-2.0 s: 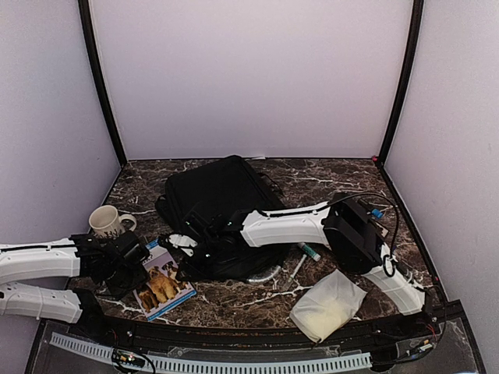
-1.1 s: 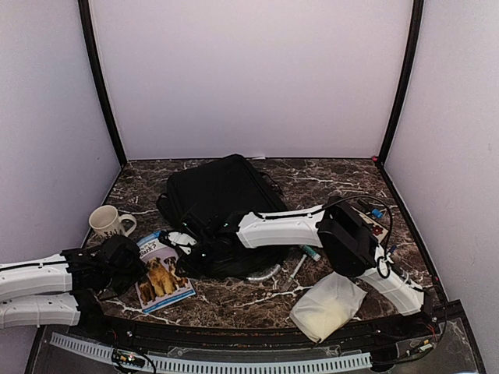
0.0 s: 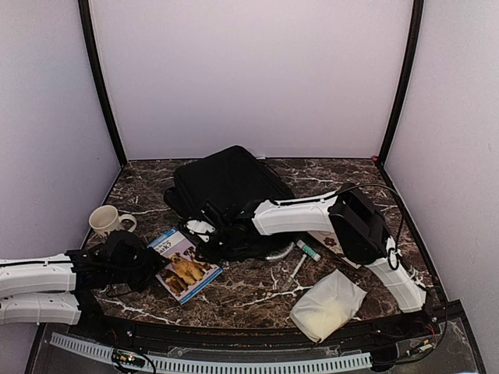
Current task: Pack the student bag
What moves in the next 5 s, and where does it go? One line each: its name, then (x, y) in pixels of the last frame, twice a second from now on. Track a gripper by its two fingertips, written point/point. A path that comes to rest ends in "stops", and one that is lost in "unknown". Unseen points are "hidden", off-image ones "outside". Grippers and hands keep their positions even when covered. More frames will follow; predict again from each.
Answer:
dog picture book: (184, 265) (185, 262) (185, 257) (182, 256) (181, 217) (196, 197) (214, 180) (227, 169) (229, 170) (231, 171) (270, 147)
left gripper: (168, 261)/(160, 273) (169, 263)/(162, 275) (175, 259)/(169, 268) (167, 260)/(164, 265) (165, 219)/(163, 222) (177, 201)/(175, 204) (191, 186)/(189, 189) (203, 175)/(202, 178) (212, 177)/(210, 180) (220, 179)/(218, 182) (227, 183)/(222, 187)
right gripper: (197, 255)/(205, 259) (199, 253)/(207, 258) (200, 252)/(208, 257) (204, 255)/(212, 259) (255, 235)/(267, 243) (258, 216)/(268, 223) (256, 198)/(262, 203) (254, 186)/(258, 189) (252, 186)/(256, 189) (250, 187)/(254, 189) (283, 165)/(286, 167)

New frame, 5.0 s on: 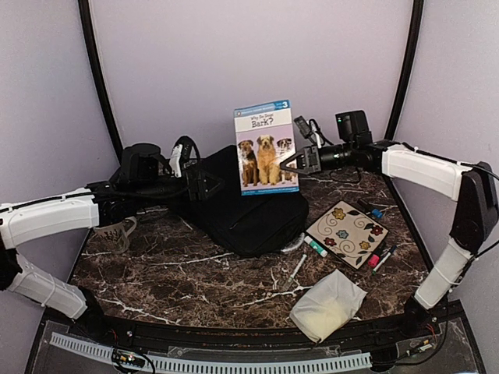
dog picture book: (267, 147) (344, 138) (351, 154) (340, 153) (328, 152) (316, 157) (299, 197) (281, 237) (259, 251) (245, 242) (244, 239)
black backpack: (238, 201) (238, 201) (238, 201) (235, 202) (233, 202) (230, 203) (226, 203) (223, 202) (222, 201) (225, 204) (226, 207)
left gripper: (225, 182)/(220, 186) (284, 210)/(279, 218) (296, 229)/(291, 233) (278, 216)/(272, 219) (259, 202)/(254, 205) (242, 190)/(237, 193) (236, 191)/(231, 194) (232, 190)/(227, 193) (233, 189)/(228, 192) (236, 195)/(231, 198) (236, 198)/(231, 201)
right gripper: (280, 165)/(283, 168) (351, 155)/(354, 157) (359, 172)/(362, 174) (349, 171)/(352, 173) (339, 169)/(342, 172) (329, 174)/(332, 176) (317, 212)/(320, 215) (302, 249)/(305, 251) (280, 259)/(283, 261) (260, 247)/(263, 248) (259, 241)/(262, 243)

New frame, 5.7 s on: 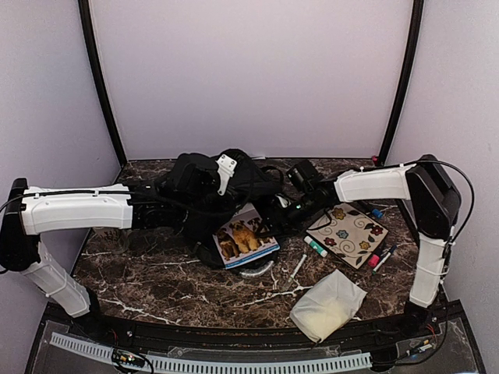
dog picture book: (242, 234) (242, 235) (241, 236) (237, 230) (230, 217) (228, 213) (228, 212) (228, 210) hidden hidden hidden
white translucent pouch: (328, 306) (328, 306) (328, 306) (328, 306) (328, 306) (328, 306) (328, 306) (328, 306) (321, 312) (313, 318) (289, 319)
left gripper: (236, 203)/(232, 206) (236, 205)/(232, 208) (236, 205)/(232, 208) (236, 205)/(231, 208) (234, 205)/(229, 208) (232, 206)/(227, 209) (231, 210)/(227, 213) (232, 216)/(228, 222) (228, 228)/(223, 236) (223, 240)/(218, 250) (212, 237)/(206, 250)
right gripper: (257, 233)/(260, 235) (282, 237)/(290, 243) (280, 252)/(290, 259) (260, 252)/(269, 259) (242, 236)/(250, 241) (244, 239)/(252, 244) (275, 254)/(289, 259) (318, 273)/(342, 273) (310, 288)/(326, 287) (302, 303)/(311, 301) (279, 309)/(284, 306)

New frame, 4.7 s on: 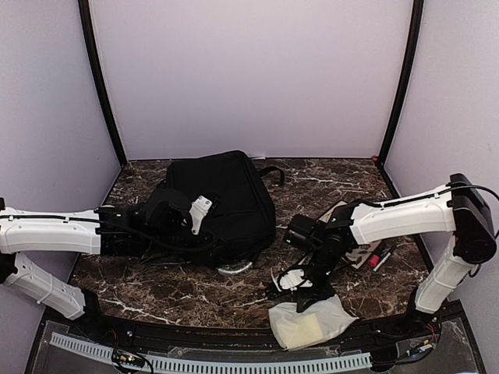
white translucent pouch: (310, 321) (270, 313) (245, 305) (245, 303) (244, 300) (242, 290) (242, 288) (240, 289) (235, 288) (237, 287) (256, 269)
left gripper: (221, 245)/(215, 256) (207, 233)/(200, 248) (205, 259)/(196, 271) (214, 318)/(205, 325) (222, 330)/(215, 338) (228, 311)/(223, 317) (231, 301)/(228, 305) (223, 299)/(221, 303) (213, 297)/(211, 301) (213, 294)/(210, 298) (217, 273)/(209, 283)
right gripper: (299, 310)/(304, 308) (261, 301)/(267, 299) (258, 298)/(265, 300) (290, 306)/(300, 316) (287, 304)/(299, 313) (275, 295)/(287, 305) (263, 289)/(277, 297) (253, 284)/(267, 294) (245, 283)/(257, 293) (239, 290)/(244, 290) (262, 268)/(267, 267)

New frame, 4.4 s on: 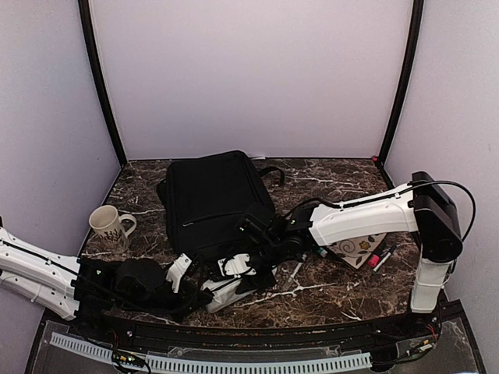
white translucent pouch: (235, 289) (253, 271) (303, 263) (312, 268) (311, 270) (300, 262) (269, 245) (239, 229) (230, 217) hidden hidden
left gripper: (212, 296)/(210, 300) (216, 276)/(209, 285) (232, 263)/(219, 273) (237, 257)/(225, 267) (240, 253)/(231, 260) (244, 241)/(237, 246) (244, 216)/(238, 220) (240, 197)/(234, 200) (238, 192)/(231, 195) stops
right gripper: (236, 292)/(242, 293) (259, 270)/(264, 270) (309, 260)/(314, 260) (317, 268)/(322, 267) (316, 270)/(320, 269) (307, 262)/(311, 261) (271, 246)/(276, 247) (232, 233)/(237, 236) (219, 221)/(225, 224) (216, 217)/(224, 221) (218, 230)/(228, 236)

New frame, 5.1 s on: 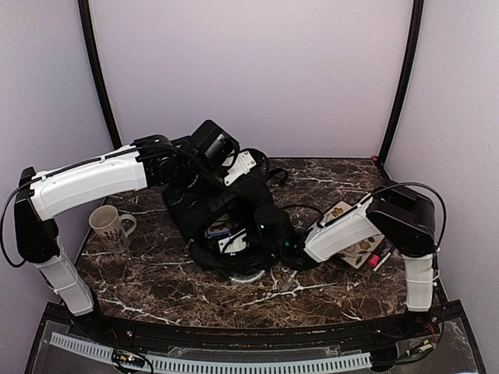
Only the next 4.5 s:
black backpack: (225, 208) (225, 211) (228, 217) (227, 214) (222, 208) (216, 203) stops
left gripper: (233, 196)/(227, 199) (232, 206)/(225, 209) (239, 230)/(231, 235) (232, 244)/(222, 251) (206, 257)/(198, 265) (206, 263)/(197, 271) (210, 259)/(204, 265) (214, 257)/(209, 263) (220, 262)/(214, 268) (225, 267)/(219, 274)
right gripper: (221, 242)/(232, 249) (227, 274)/(240, 281) (278, 272)/(295, 272) (285, 244)/(299, 246) (283, 220)/(289, 224) (282, 203)/(288, 207) (277, 196)/(285, 201) (263, 194)/(274, 199) (251, 200)/(261, 204) (238, 205)/(247, 210)

